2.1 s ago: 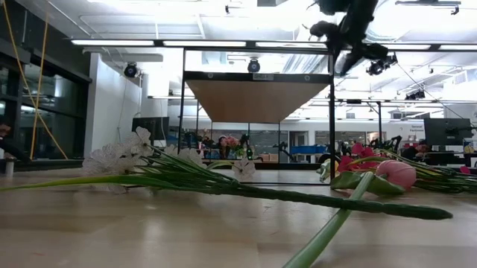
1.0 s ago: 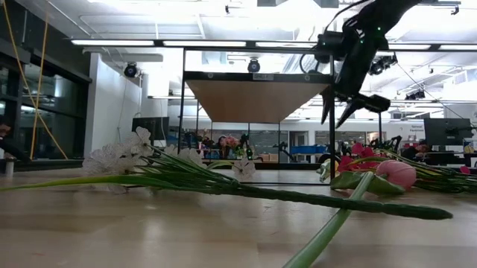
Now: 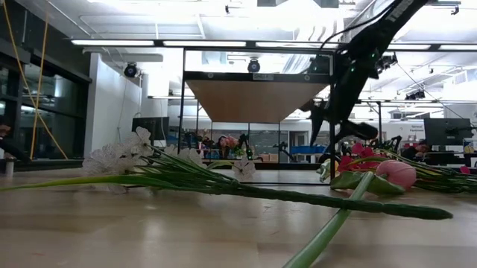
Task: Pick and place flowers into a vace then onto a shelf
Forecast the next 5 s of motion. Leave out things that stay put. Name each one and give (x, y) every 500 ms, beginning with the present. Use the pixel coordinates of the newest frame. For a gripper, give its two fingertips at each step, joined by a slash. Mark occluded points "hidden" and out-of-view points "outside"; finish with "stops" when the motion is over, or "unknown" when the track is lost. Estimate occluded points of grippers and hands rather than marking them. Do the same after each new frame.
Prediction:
white flower with green stem: (329, 172) (329, 172) (329, 172) (329, 172) (329, 172) (329, 172) (328, 143) (327, 108) (326, 72) hidden hidden
right gripper: (311, 147)/(321, 156) (319, 153)/(332, 158) (321, 157)/(334, 160) (320, 161)/(332, 164) (319, 166)/(328, 169) (318, 171)/(324, 174) (322, 144)/(327, 147) (327, 110)/(332, 113) (332, 75)/(336, 78) outside outside

